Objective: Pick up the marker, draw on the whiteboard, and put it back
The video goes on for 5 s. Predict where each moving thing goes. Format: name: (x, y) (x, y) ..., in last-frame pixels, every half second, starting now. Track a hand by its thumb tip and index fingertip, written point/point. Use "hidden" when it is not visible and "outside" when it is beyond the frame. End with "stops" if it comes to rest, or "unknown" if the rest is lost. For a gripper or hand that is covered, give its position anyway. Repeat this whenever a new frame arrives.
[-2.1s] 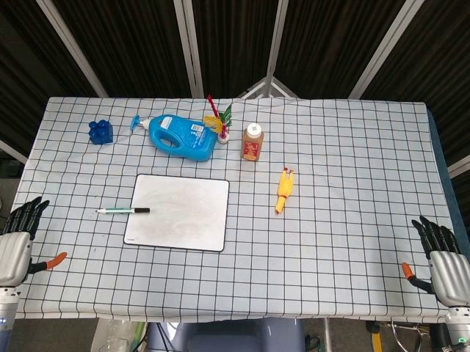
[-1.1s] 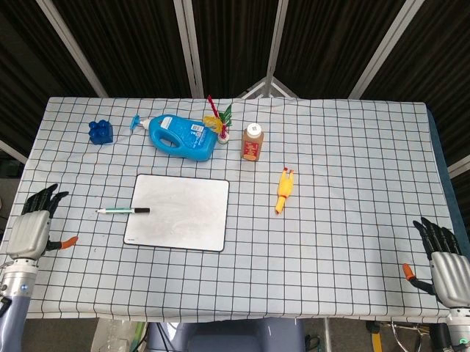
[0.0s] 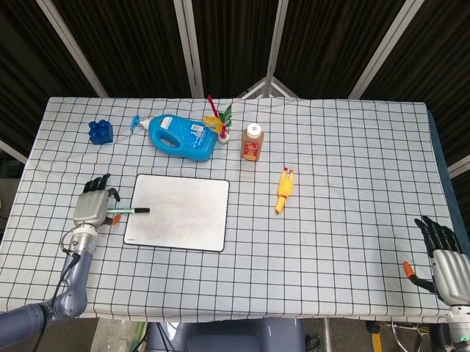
green and white marker with black cap: (123, 210) (123, 210) (124, 210) (127, 208) (144, 197) (178, 194) (197, 202) (200, 205) (198, 205) (192, 202) (189, 197)
left robot hand: (120, 216)/(119, 201) (125, 217)/(124, 204) (128, 215)/(128, 205) (131, 212)/(131, 204) (146, 201)/(146, 194) (179, 198)/(178, 191) (198, 205)/(198, 198) (201, 208)/(201, 202) (199, 208)/(199, 201) (193, 205)/(193, 198) (189, 199)/(189, 193)

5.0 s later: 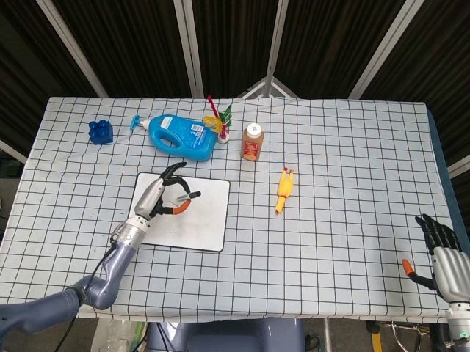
green and white marker with black cap: (189, 197) (194, 209) (197, 209) (199, 208) (196, 209) (185, 213) (175, 203) (156, 199) (138, 207) (134, 212) (134, 212)
left robot hand: (189, 199)/(189, 193) (195, 213)/(195, 205) (198, 213)/(197, 205) (200, 211)/(200, 204) (197, 212)/(196, 205) (187, 216)/(186, 209) (177, 206)/(176, 199) (158, 202)/(157, 195) (139, 213)/(139, 202) (133, 221)/(134, 202) (120, 224)/(111, 175)

